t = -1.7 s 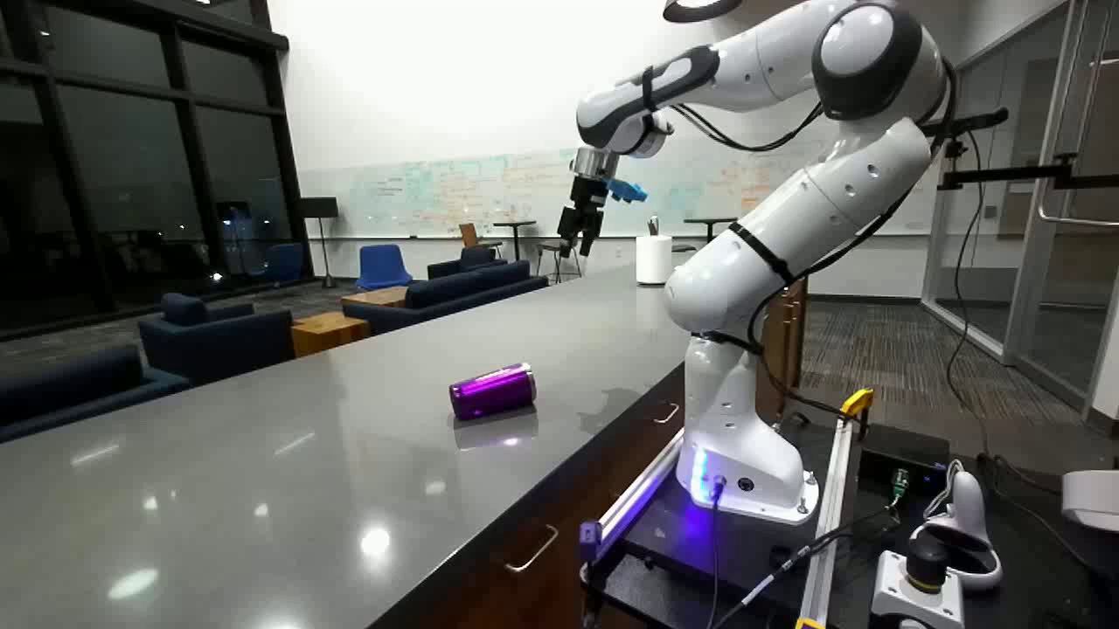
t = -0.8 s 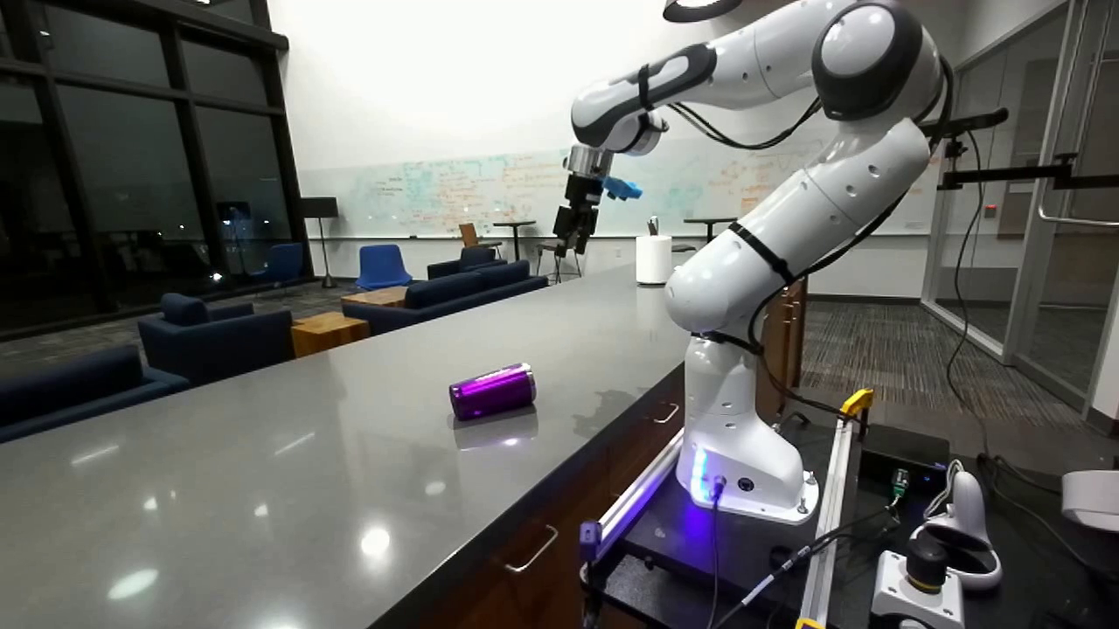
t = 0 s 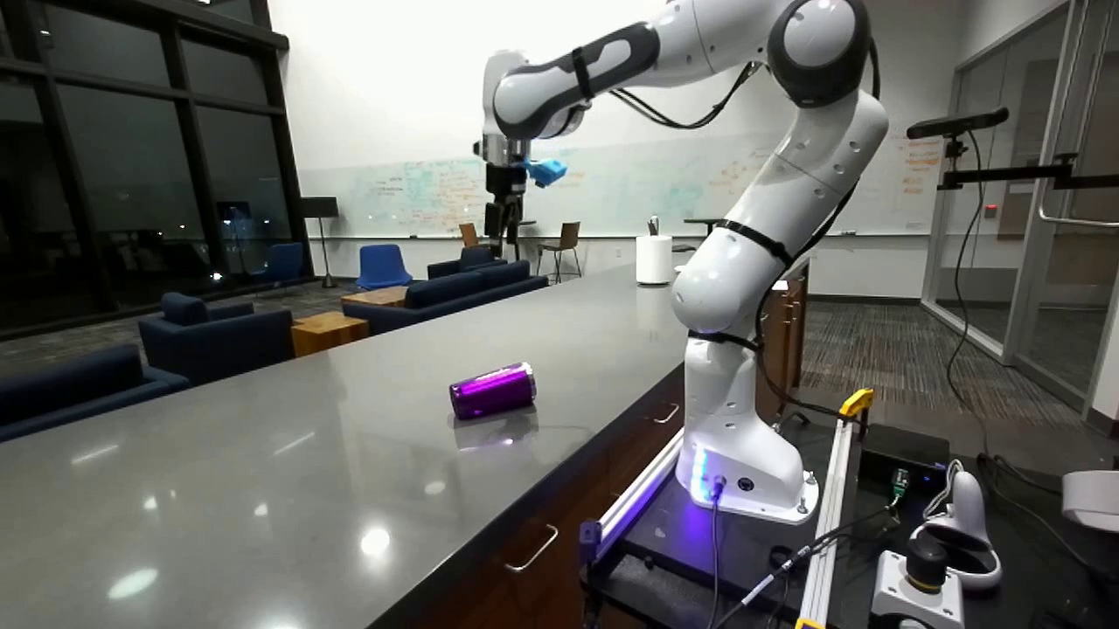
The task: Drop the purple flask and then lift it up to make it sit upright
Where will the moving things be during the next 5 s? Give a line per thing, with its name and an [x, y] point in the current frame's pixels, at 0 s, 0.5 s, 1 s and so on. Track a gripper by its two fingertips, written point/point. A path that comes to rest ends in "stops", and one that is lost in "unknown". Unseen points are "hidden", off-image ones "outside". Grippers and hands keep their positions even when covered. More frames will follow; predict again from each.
purple flask: [493, 391] [493, 391] [493, 391] [493, 391] [493, 391] [493, 391] [493, 391] [493, 391] [491, 391] [475, 386] [460, 381]
gripper: [511, 245]/[498, 257] [470, 261]/[452, 271] [466, 254]/[450, 264] [436, 258]/[419, 265] [381, 273]/[339, 268] [388, 294]/[334, 280] [462, 324]/[410, 316] [481, 287]/[431, 281] stops

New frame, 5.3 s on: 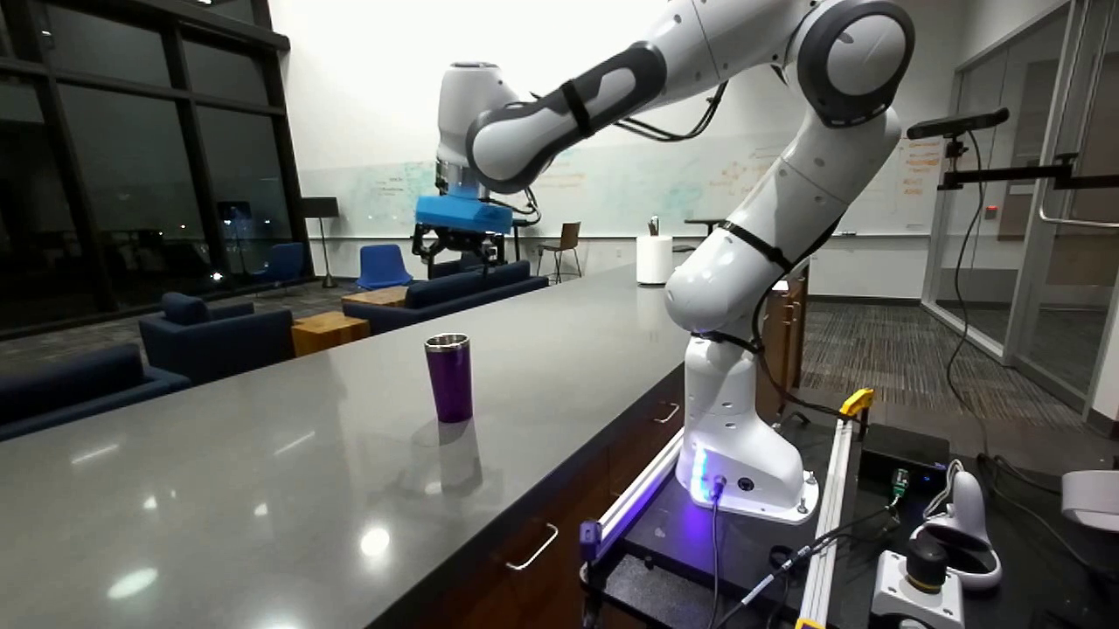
gripper: [481, 283]/[432, 277] [433, 286]/[379, 274] [346, 287]/[275, 279] [322, 345]/[237, 359] [323, 345]/[239, 359] [363, 292]/[295, 299] [382, 221]/[319, 205] [485, 251]/[428, 241] [497, 277]/[441, 272] [473, 252]/[411, 237] [461, 265]/[401, 254]

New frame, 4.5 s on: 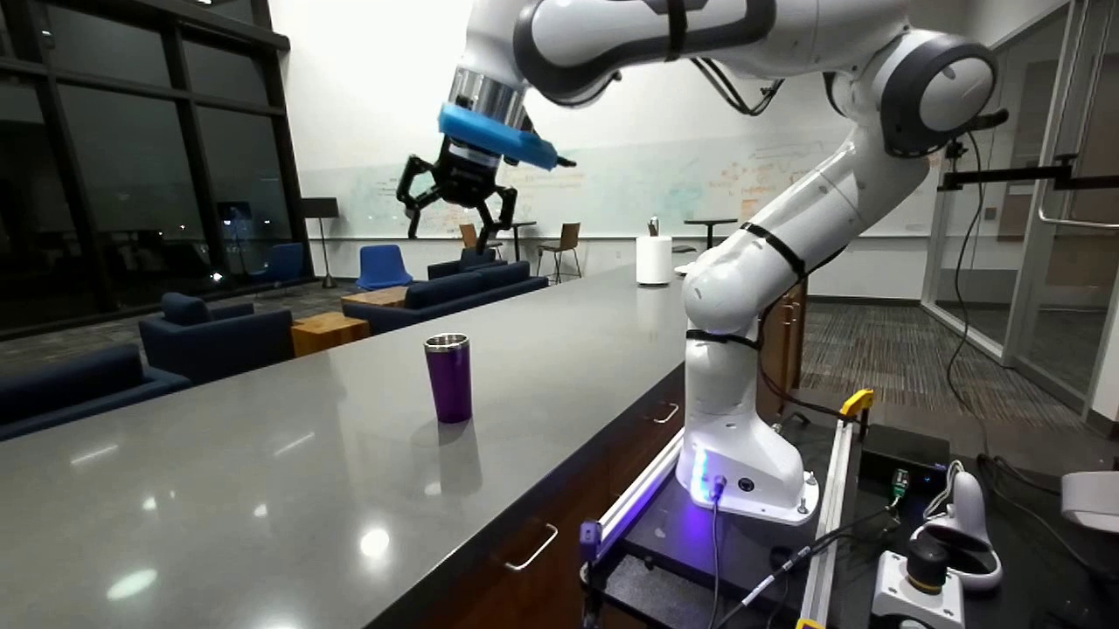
gripper: [475, 254]/[413, 239] [462, 263]/[401, 252] [447, 286]/[391, 276] [425, 300]/[376, 286] [405, 307]/[362, 284] [443, 315]/[400, 300] [472, 303]/[428, 298] [475, 306]/[432, 302] [482, 315]/[445, 314] [487, 330]/[451, 331] [470, 335]/[436, 330]

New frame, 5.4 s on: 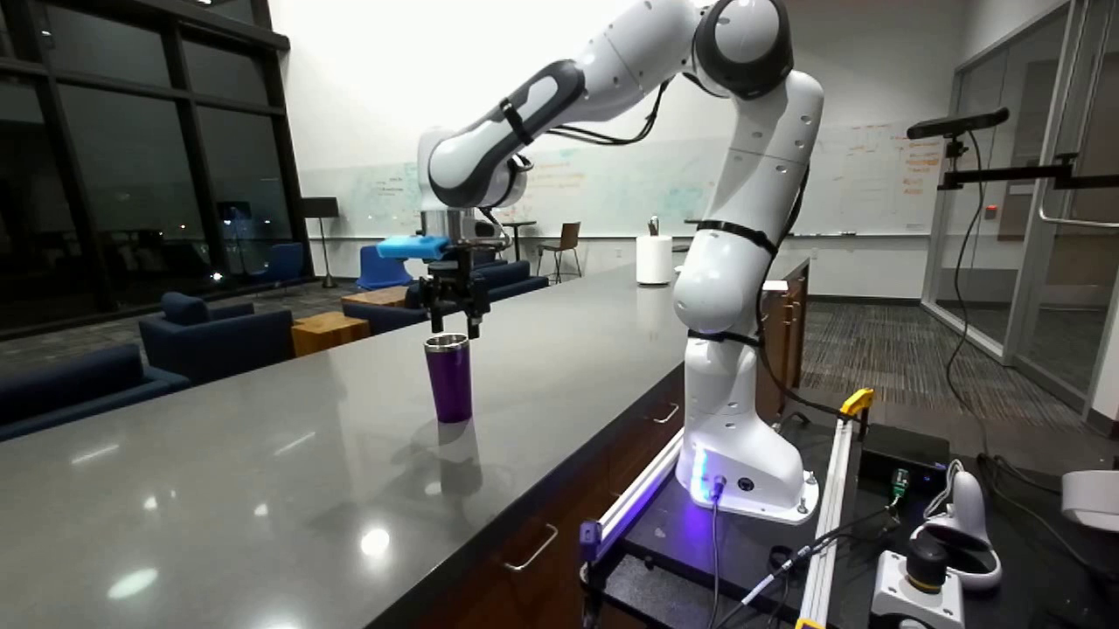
purple flask: [449, 377] [449, 377] [449, 377] [449, 377] [449, 377] [441, 381] [431, 386] [420, 395] [407, 421] [405, 434] [413, 436]
gripper: [472, 339]/[438, 333] [481, 345]/[447, 340] [485, 345]/[452, 340] [482, 347]/[448, 340] [481, 353]/[445, 347] [481, 351]/[442, 350] [469, 354]/[426, 358] [436, 361]/[385, 366] [433, 355]/[384, 357] [456, 368]/[416, 370] [436, 388]/[398, 391]

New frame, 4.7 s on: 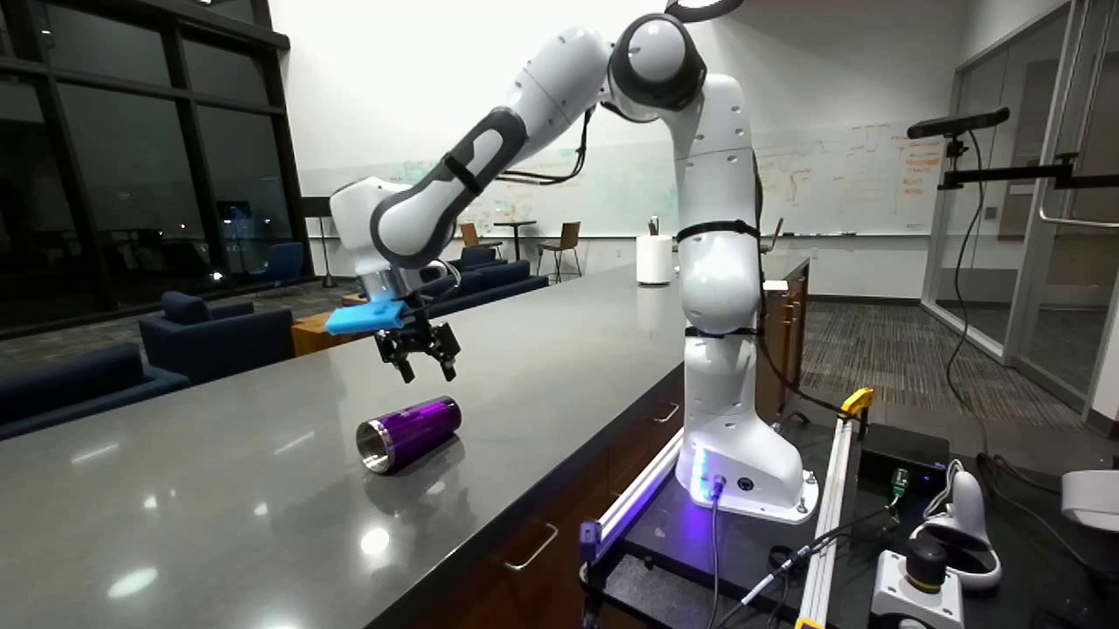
purple flask: [407, 435] [417, 438] [427, 440] stops
gripper: [450, 379]/[412, 380] [422, 393]/[382, 398] [443, 413]/[403, 419] [451, 430]/[411, 421] [461, 435]/[419, 422] [473, 419]/[433, 407] [458, 410]/[436, 404] [464, 406]/[441, 401] [470, 407]/[439, 401] [479, 413]/[437, 406] [481, 427]/[446, 423]

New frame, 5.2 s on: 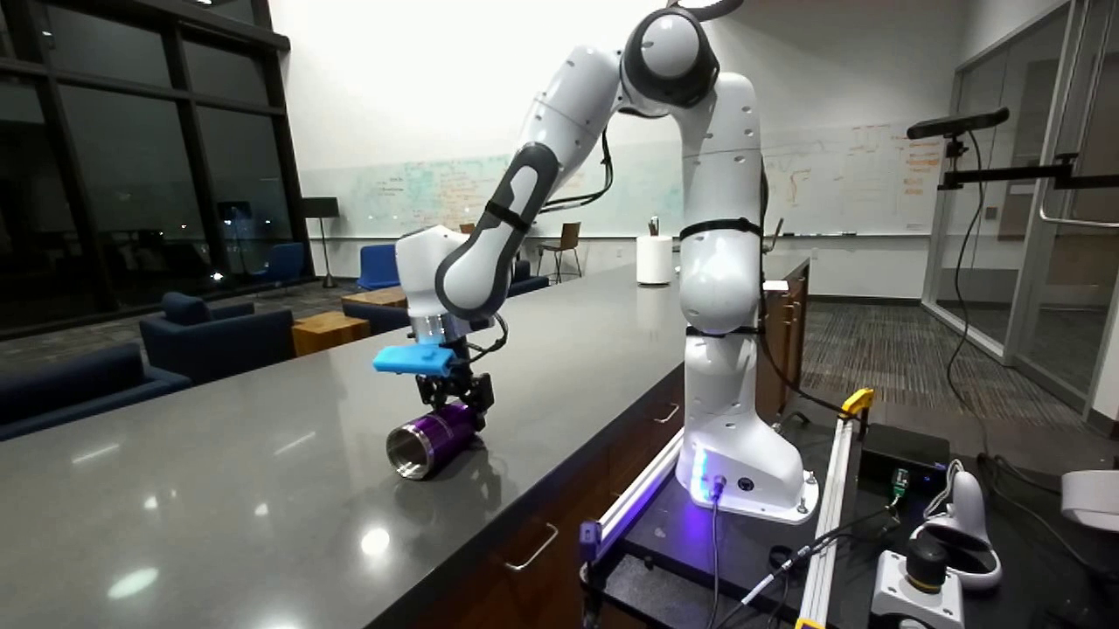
purple flask: [434, 440] [393, 418] [353, 396] [354, 367] [395, 367] [408, 380] [410, 383] [412, 385] [413, 387] [418, 405] [412, 412]
gripper: [478, 429]/[447, 425] [450, 438]/[419, 431] [398, 427]/[366, 415] [379, 412]/[349, 395] [407, 414]/[380, 400] [420, 426]/[396, 415] [423, 429]/[399, 419] stops

